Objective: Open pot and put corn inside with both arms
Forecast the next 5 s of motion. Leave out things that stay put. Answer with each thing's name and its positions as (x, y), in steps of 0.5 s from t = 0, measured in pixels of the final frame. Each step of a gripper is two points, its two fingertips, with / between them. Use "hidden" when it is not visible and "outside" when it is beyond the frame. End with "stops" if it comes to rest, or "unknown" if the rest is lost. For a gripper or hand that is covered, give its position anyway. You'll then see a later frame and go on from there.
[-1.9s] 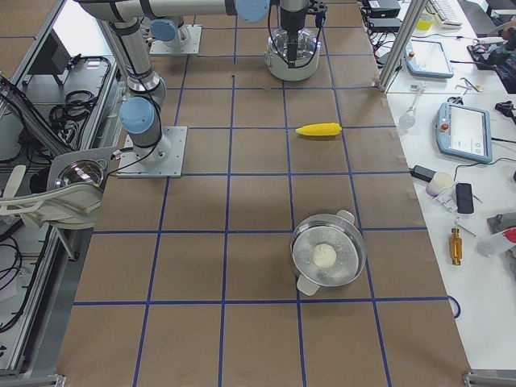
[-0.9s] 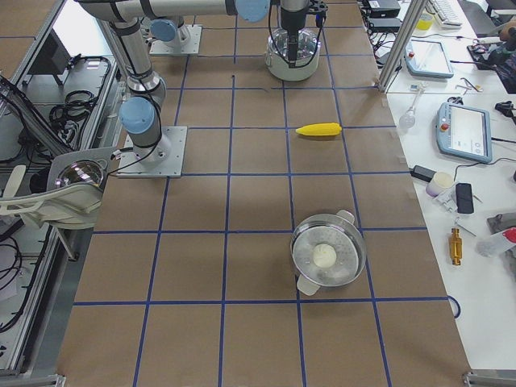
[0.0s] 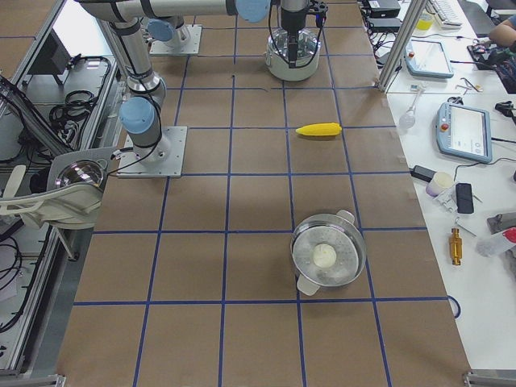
yellow corn cob: (318, 130) (318, 130) (318, 130) (318, 130) (318, 130) (319, 130) (319, 129) (320, 127) (319, 112) (318, 98) (316, 77)
right gripper: (292, 67)/(292, 61) (296, 68)/(296, 63) (300, 71)/(300, 65) (308, 85)/(308, 79) (321, 111)/(321, 104) (333, 135)/(332, 127) (331, 134)/(330, 126) (329, 132)/(328, 125) (328, 117)/(327, 110) (326, 102)/(326, 94) (324, 81)/(324, 74)

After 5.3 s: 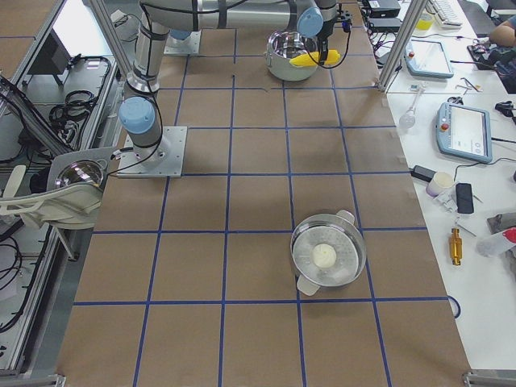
yellow corn cob: (315, 58) (308, 51) (302, 43) (297, 41) (296, 46) (295, 50) stops
glass pot lid: hidden hidden hidden (284, 23) (284, 23) (284, 23) (284, 24) (287, 28) (290, 31) (291, 34) (292, 37)
right gripper: (322, 61)/(322, 55) (315, 55)/(314, 48) (307, 48)/(307, 41) (302, 46)/(302, 39) (302, 50)/(302, 43) (301, 43)/(301, 37) (298, 36)/(298, 31) (293, 48)/(293, 43) (288, 60)/(288, 54) stops

